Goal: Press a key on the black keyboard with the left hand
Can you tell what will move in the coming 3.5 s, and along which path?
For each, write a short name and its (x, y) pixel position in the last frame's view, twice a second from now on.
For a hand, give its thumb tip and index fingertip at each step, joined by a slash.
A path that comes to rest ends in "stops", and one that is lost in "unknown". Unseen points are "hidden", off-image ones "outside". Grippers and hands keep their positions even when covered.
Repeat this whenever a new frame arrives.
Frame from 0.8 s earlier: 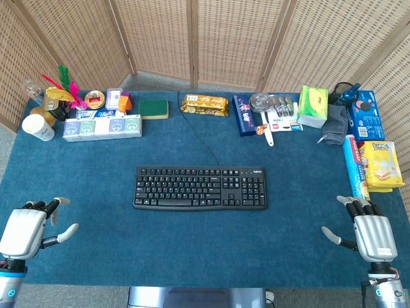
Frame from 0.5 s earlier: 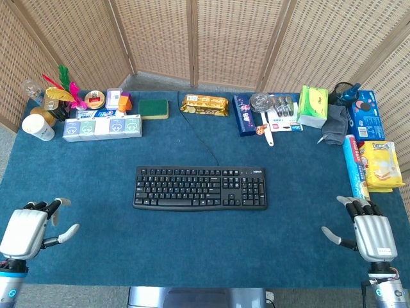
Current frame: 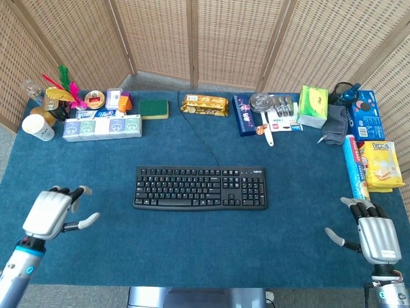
left robot hand: (99, 215)/(90, 193) (143, 188)/(133, 173) (162, 184)/(150, 172) (177, 181)/(164, 172) (176, 179)/(163, 171) (170, 177)/(158, 167) (134, 194)/(125, 179) (86, 224)/(78, 204)
right robot hand: (326, 229)/(342, 199) (331, 230)/(347, 200) (335, 229)/(352, 201) (339, 229)/(356, 202) (340, 229)/(358, 202) (338, 228)/(356, 201) (328, 225)/(343, 197) (320, 225)/(334, 196)

